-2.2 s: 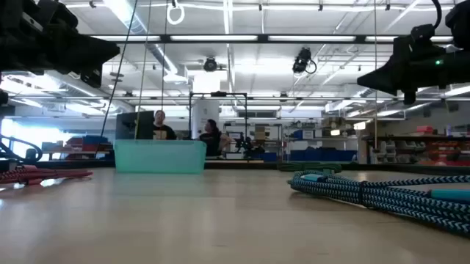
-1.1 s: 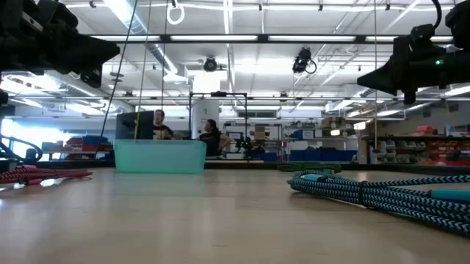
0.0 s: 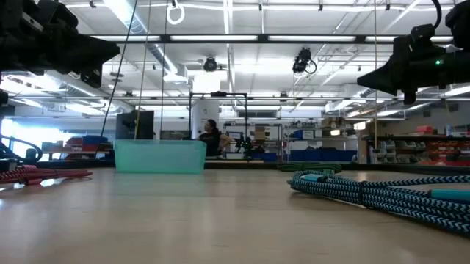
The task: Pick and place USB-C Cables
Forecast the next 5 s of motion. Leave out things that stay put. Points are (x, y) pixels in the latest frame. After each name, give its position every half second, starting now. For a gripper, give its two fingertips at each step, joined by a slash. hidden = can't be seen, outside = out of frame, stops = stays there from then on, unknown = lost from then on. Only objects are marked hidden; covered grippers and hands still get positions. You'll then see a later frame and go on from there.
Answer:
green coiled cable: (309, 167) (309, 167) (309, 167) (309, 167) (309, 167) (309, 167) (309, 167) (309, 167) (310, 168) (311, 168) (272, 127)
robot's left gripper: (118, 52)/(115, 48) (118, 52)/(115, 48) (118, 52)/(115, 48) (118, 52)/(115, 48) (118, 51)/(115, 47) (123, 44)/(119, 37) (127, 65)/(129, 50) (146, 67)/(151, 59) (141, 76)/(146, 69) (140, 76)/(146, 69) (138, 79)/(144, 72)
robot's right gripper: (357, 82)/(358, 83) (357, 82)/(358, 83) (357, 81)/(358, 83) (357, 82)/(358, 83) (359, 71)/(360, 72) (357, 42)/(357, 45) (320, 84)/(326, 87) (319, 150)/(325, 149) (312, 163)/(318, 161) (316, 175)/(321, 172) (309, 164)/(310, 164)

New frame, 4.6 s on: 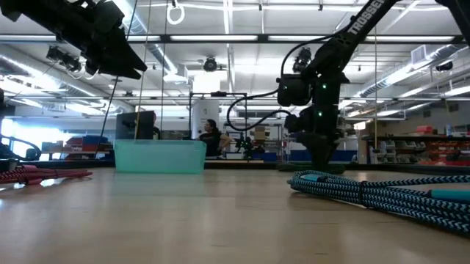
green coiled cable: (311, 168) (266, 121) (214, 88) (174, 108) (159, 133) (167, 168) stops
robot's left gripper: (140, 76)/(146, 69) (138, 80)/(143, 73) (139, 69)/(143, 62) (130, 32)/(127, 19) (129, 32)/(125, 18) (127, 41)/(124, 26) (133, 45)/(128, 29) (124, 34)/(114, 14) (124, 33)/(113, 14) (125, 32)/(114, 13) (122, 27)/(109, 5)
robot's right gripper: (316, 175)/(320, 172) (300, 156)/(301, 156) (220, 82)/(220, 82) (181, 112)/(181, 112) (183, 136)/(183, 136) (186, 132)/(190, 130) (169, 74)/(175, 74) (199, 86)/(206, 90) (247, 92)/(261, 100) (314, 102)/(340, 110) (355, 201)/(382, 197)

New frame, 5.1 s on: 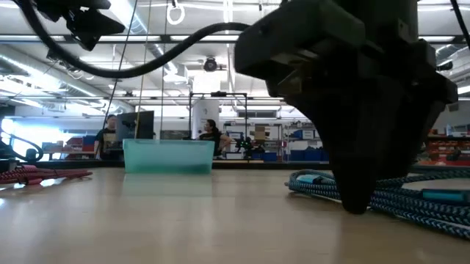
green coiled cable: (167, 168) (167, 168) (167, 168) (167, 168) (167, 168) (167, 168) (173, 168) (198, 169) (223, 170) (230, 170) (231, 170)
blue and black braided cable: (387, 199) (304, 177) (228, 132) (192, 98) (185, 98) (185, 105) (188, 113) (207, 130) (225, 147) (231, 158) (232, 164)
translucent teal plastic bin: (168, 156) (168, 156) (168, 156) (168, 156) (168, 156) (168, 156) (173, 156) (199, 157) (224, 157) (230, 157) (231, 157)
robot's left gripper: (122, 29)/(108, 6) (116, 21)/outside outside outside outside outside outside outside outside (134, 0)/outside (100, 92)/(107, 77)
robot's right gripper: (356, 213)/(382, 207) (309, 192)/(310, 191) (222, 127)/(223, 127) (191, 99)/(191, 98) (186, 102)/(187, 102) (187, 110)/(187, 110) (189, 120)/(189, 120) (217, 145)/(217, 144) (234, 151)/(233, 150) (236, 141)/(235, 137) (257, 73)/(259, 77)

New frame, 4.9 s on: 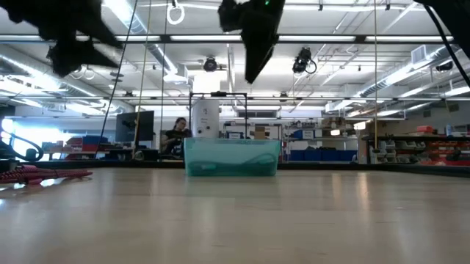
red braided cable: (40, 175) (40, 175) (72, 158) (105, 140) (144, 120) (203, 103) (224, 130) (226, 145) (229, 161) stops
robot's left gripper: (118, 68)/(121, 50) (65, 138)/(84, 125) (35, 181)/(67, 176) (61, 176)/(63, 177) (169, 103)/(170, 102) (208, 109)/(209, 109) (224, 133)/(225, 133) (229, 113)/(232, 112) (252, 20)/(247, 10) outside outside
robot's right gripper: (247, 80)/(249, 83) (268, 62)/(271, 66) (270, 63)/(273, 67) (289, 65)/(290, 68) (298, 34)/(300, 40) (312, 19)/(312, 30) (360, 49)/(354, 58) (429, 98)/(421, 100) outside outside outside

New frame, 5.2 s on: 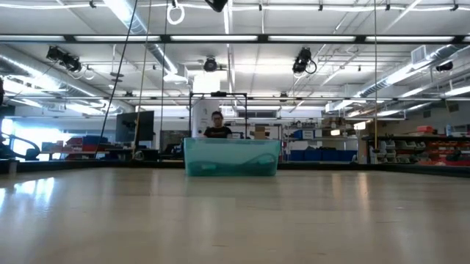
dark purple coiled cable: hidden hidden (286, 105) (235, 97) (233, 135) (233, 142) (233, 149) (234, 155) stops
robot's left gripper: outside (170, 12)/outside (116, 35)/(113, 25) (83, 14)/outside (17, 28)/outside outside outside outside outside outside (124, 91)/(122, 90)
robot's right gripper: outside outside (282, 112)/(282, 112) (234, 102)/(233, 102) (234, 142)/(233, 141) (231, 128)/(227, 118) (234, 34)/(235, 37) outside outside outside outside

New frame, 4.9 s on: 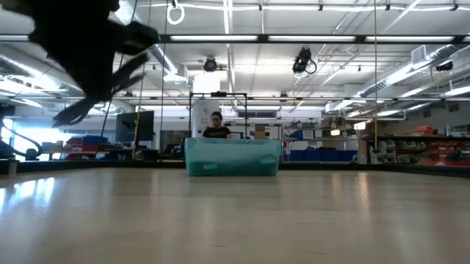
black coiled cable: (101, 93) (146, 87) (191, 81) (229, 80) (236, 99) (234, 116) (231, 133) (229, 150) stops
robot's left gripper: (105, 103)/(102, 103) (137, 84)/(134, 84) (168, 89)/(166, 89) (234, 78)/(234, 79) (237, 100)/(237, 100) (227, 125)/(228, 125) (224, 135)/(224, 135) (226, 138)/(227, 139) stops
robot's right gripper: outside outside (324, 41)/(323, 50) (302, 27)/(309, 40) (303, 27)/(309, 41) (305, 51)/(311, 59) (301, 50)/(308, 58) stops

